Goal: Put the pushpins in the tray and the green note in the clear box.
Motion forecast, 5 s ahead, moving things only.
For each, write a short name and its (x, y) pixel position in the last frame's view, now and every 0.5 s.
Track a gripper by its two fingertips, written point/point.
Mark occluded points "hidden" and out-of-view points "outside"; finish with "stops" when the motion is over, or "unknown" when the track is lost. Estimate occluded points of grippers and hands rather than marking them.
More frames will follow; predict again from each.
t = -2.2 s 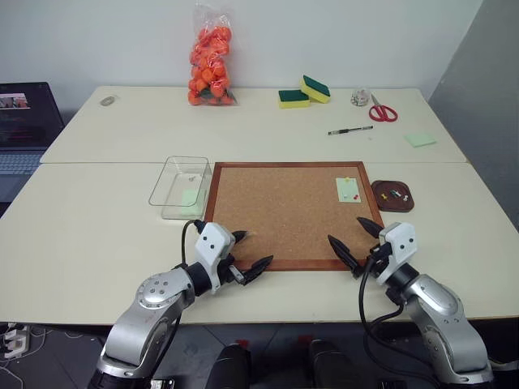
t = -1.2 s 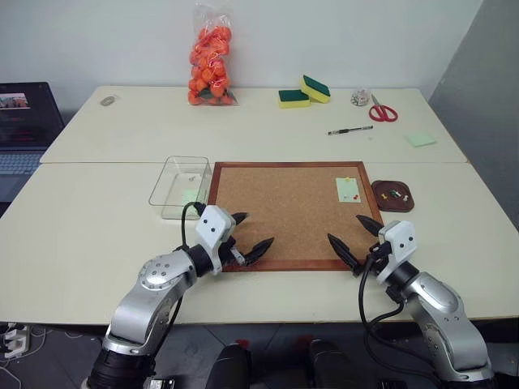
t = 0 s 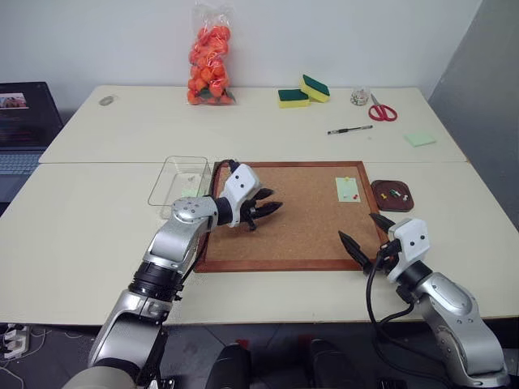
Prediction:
yellow pushpin: (347, 180) hidden hidden hidden hidden hidden hidden hidden hidden hidden (380, 186)
left gripper: (274, 191)/(283, 203) (284, 198)/(288, 204) (288, 205)/(291, 210) (292, 211)/(294, 214) (293, 212)/(294, 216) (293, 213)/(294, 217) (294, 215)/(295, 218) (294, 217)/(296, 220) stops
right gripper: (338, 231)/(369, 213) (338, 212)/(368, 199) (338, 191)/(366, 181) (338, 175)/(362, 168) (341, 180)/(355, 174) (345, 180)/(349, 177) (350, 169)/(355, 167) (374, 174)/(378, 172) (379, 186)/(388, 182) (364, 191)/(382, 185) (348, 197)/(377, 187)

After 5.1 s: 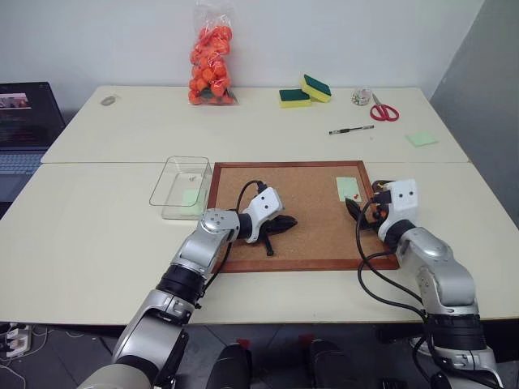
red pushpin: (355, 197) hidden hidden hidden hidden hidden hidden hidden (401, 200) stops
right gripper: (345, 198)/(375, 188) (347, 200)/(368, 192) (352, 199)/(363, 194) (359, 197)/(363, 195) (380, 192)/(384, 190) (396, 196)/(400, 194) (394, 194)/(409, 190) (366, 191)/(390, 184) (338, 196)/(366, 189) (330, 195)/(353, 191) (335, 190)/(349, 186)

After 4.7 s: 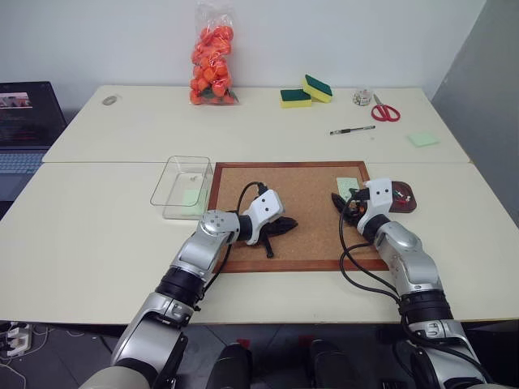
green note: (349, 190) (349, 186) (349, 182) (349, 178) (337, 178) (327, 185) (317, 188) (319, 187) (321, 185) (321, 186) (320, 192)
left gripper: (297, 221)/(298, 224) (297, 222)/(298, 225) (297, 222)/(298, 225) (297, 223)/(298, 225) (298, 181)/(304, 197) (298, 166)/(304, 199) (311, 170)/(314, 203) (314, 176)/(315, 196) (316, 181)/(315, 189) (317, 184)/(315, 189) (318, 186)/(316, 190)
right gripper: (332, 193)/(350, 189) (337, 187)/(349, 183) (342, 179)/(349, 176) (346, 172)/(349, 169) (336, 173)/(339, 169) (327, 178)/(330, 176) (319, 182)/(322, 179) (318, 181)/(321, 178) (318, 179)/(320, 176) (317, 177)/(319, 173) (319, 174)/(324, 171)

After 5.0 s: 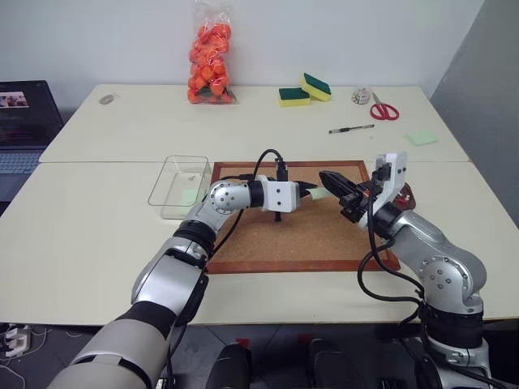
green note: (320, 192) (315, 190) (315, 190) (288, 143) (214, 145) (197, 156) (195, 172) (197, 174) (198, 175) hidden (198, 175)
left gripper: (318, 186)/(316, 190) (312, 183)/(311, 188) (312, 183)/(311, 188) (287, 138)/(285, 143) (211, 142)/(211, 146) (192, 153)/(195, 158) (187, 167)/(196, 174) (177, 157)/(201, 169) (172, 143)/(210, 159) (240, 156)/(264, 178) (258, 200)/(277, 227)
right gripper: (319, 174)/(324, 171) (384, 179)/(390, 176) (385, 185)/(405, 180) (384, 166)/(416, 160) (326, 189)/(349, 171) (298, 197)/(318, 172) (284, 203)/(305, 175) (283, 203)/(303, 176) (282, 203)/(302, 177) (309, 219)/(331, 191) (321, 219)/(348, 197)

